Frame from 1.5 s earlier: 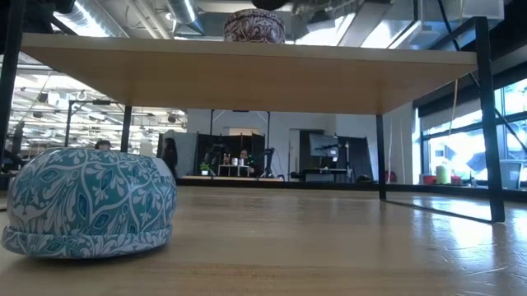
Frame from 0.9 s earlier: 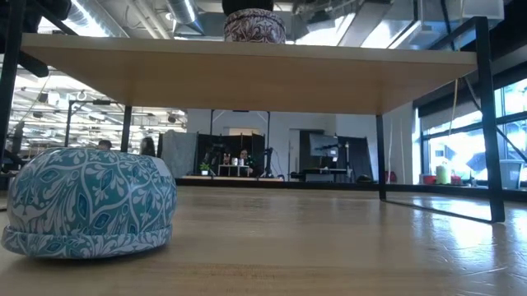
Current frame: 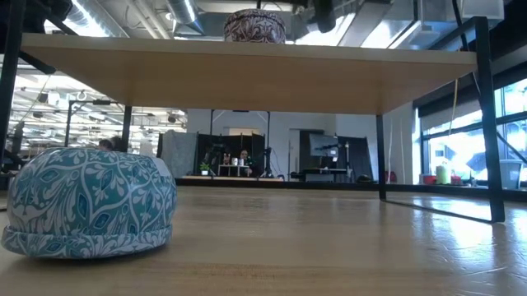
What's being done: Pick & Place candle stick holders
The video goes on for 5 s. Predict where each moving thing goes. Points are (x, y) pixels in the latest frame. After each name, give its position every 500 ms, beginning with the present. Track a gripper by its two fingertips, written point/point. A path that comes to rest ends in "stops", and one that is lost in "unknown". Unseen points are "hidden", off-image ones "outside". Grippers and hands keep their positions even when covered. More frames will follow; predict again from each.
brown patterned ceramic pot: (254, 32) (248, 32) (242, 33) stops
robot's left gripper: (52, 71)/(52, 71) (52, 68)/(52, 68) (50, 69)/(50, 69) (48, 70)/(48, 70) (49, 70)/(50, 70) (49, 69)/(49, 69) (49, 70)/(49, 70) (49, 70)/(49, 70) (49, 70)/(49, 70) (57, 68)/(57, 68) (70, 65)/(70, 65)
robot's right gripper: outside outside outside outside (244, 2)/(245, 3) (246, 7)/(247, 8) (245, 13)/(246, 15) (243, 12)/(246, 16) (238, 8)/(245, 15) outside/(250, 4) outside

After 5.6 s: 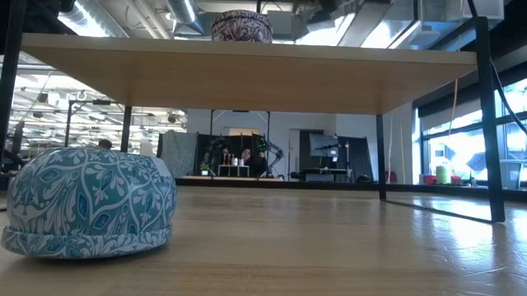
brown patterned ceramic pot: (242, 33) (242, 33) (242, 33) (242, 33) (242, 33) (242, 33) (242, 33) (249, 34) (252, 34) (257, 35) (257, 35)
robot's left gripper: (73, 63)/(73, 63) (74, 64)/(74, 64) (104, 10)/(104, 10) (180, 41)/(180, 41) (219, 8)/(219, 8) (184, 5)/(184, 5) (196, 35)/(196, 35) (212, 34)/(212, 34) (212, 37)/(212, 37) (213, 35)/(213, 35) outside

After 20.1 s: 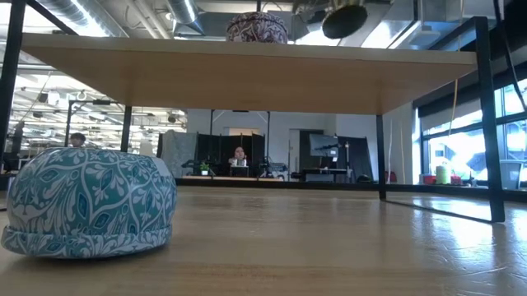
gold candlestick holder: (343, 10) (335, 11) (328, 11) (329, 15) (333, 19) (322, 23) (307, 25) (300, 25) (297, 25) stops
robot's right gripper: outside (311, 26)/(312, 27) (311, 20)/(312, 21) outside outside outside outside (287, 13)/(286, 15) (284, 16)/(283, 17) (282, 24)/(280, 25) (284, 21)/(280, 25)

